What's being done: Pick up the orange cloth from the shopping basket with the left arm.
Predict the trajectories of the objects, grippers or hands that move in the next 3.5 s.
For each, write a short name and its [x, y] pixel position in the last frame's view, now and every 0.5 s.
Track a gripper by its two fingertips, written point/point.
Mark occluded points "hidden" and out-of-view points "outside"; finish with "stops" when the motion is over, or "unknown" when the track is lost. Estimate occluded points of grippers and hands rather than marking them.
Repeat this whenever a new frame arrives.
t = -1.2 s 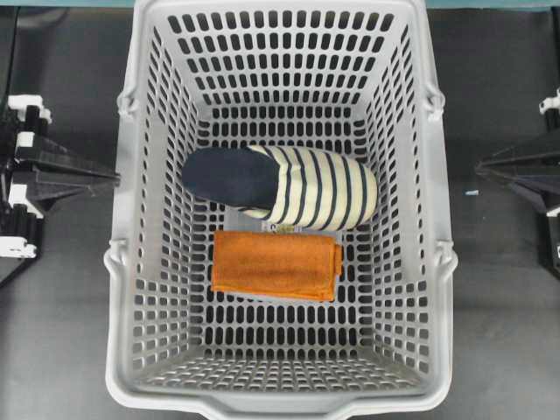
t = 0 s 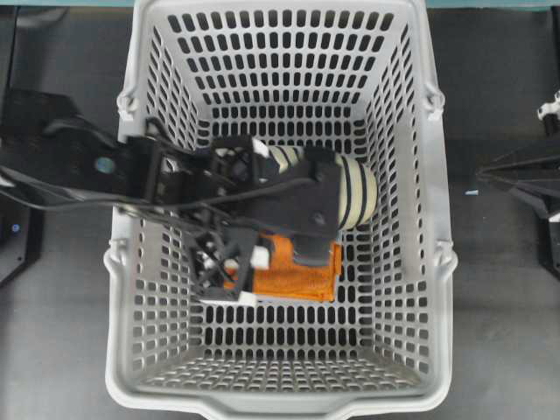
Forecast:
orange cloth: [276, 265] [276, 265] [276, 265] [274, 261] [275, 254] [281, 241] stops
robot's left gripper: [290, 226]/[288, 252] [313, 230]/[305, 299] [297, 239]/[289, 302] [294, 261]/[292, 277] [313, 244]/[310, 263] [322, 217]/[319, 239] stops

